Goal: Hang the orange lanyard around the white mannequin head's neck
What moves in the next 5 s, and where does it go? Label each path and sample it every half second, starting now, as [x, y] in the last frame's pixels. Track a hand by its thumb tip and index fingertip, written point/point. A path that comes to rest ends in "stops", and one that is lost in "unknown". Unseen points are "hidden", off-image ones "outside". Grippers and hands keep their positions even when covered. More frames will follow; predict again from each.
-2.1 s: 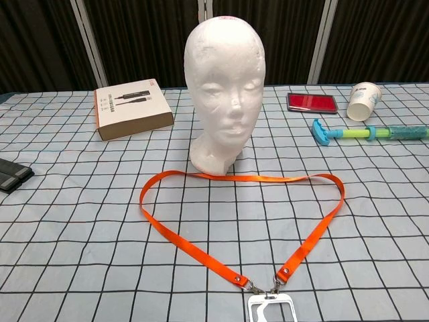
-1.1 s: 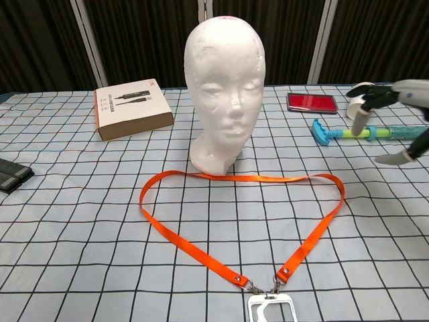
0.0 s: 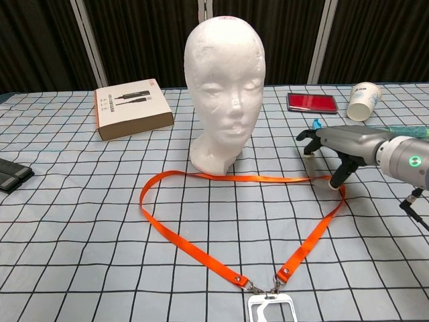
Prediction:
orange lanyard with badge holder: [244, 236] [245, 237] [245, 237] [245, 236] [245, 235] [245, 235] [245, 235] [244, 233] [238, 213] [228, 174] [225, 127]
left robot hand: outside outside outside [90, 154]/[114, 118] [148, 162]/[163, 147] [166, 175]/[176, 168] [171, 178]/[178, 174] [170, 174]/[176, 172] [135, 131]/[140, 129] [120, 50]/[126, 46] [123, 20]/[127, 16]
right robot hand: [314, 181]/[311, 176] [318, 181]/[317, 177] [315, 175]/[315, 173] [313, 166]/[313, 165] [313, 161]/[314, 159] [313, 160]/[314, 159] [314, 160]/[315, 158] [315, 156]/[316, 154] [325, 119]/[326, 117] [317, 46]/[319, 44] [320, 8]/[323, 4]

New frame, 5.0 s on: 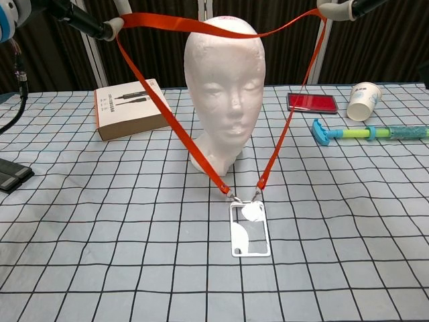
orange lanyard with badge holder: [227, 127] [208, 115] [206, 119] [203, 159] [203, 162] [203, 162] [203, 162] [203, 162] [203, 162] [205, 167] [209, 176]
left robot hand: [123, 21]/[127, 16] [133, 14]/[137, 10] [143, 24]/[146, 19] [144, 62]/[142, 13] [69, 66]/[59, 1] outside outside outside outside outside outside
right robot hand: [320, 8]/[323, 5] [323, 0]/[326, 0] [322, 16]/[326, 0] [335, 38]/[329, 18] [392, 38]/[362, 45] [391, 103]/[344, 127] [301, 163]/[262, 186] [272, 188]/[238, 210] [269, 201]/[238, 224] [281, 214]/[248, 237] [295, 227]/[261, 254]

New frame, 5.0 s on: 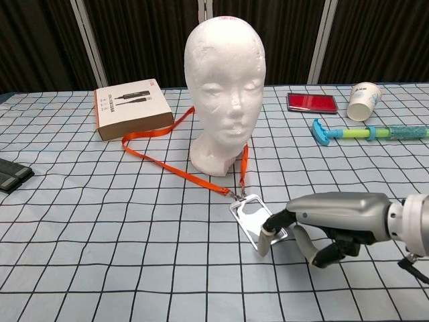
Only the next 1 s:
orange lanyard with badge holder: [209, 176] [214, 188] [214, 188]
right robot hand: [296, 227]/[262, 255] [313, 252]/[276, 285] [319, 239]/[273, 274]

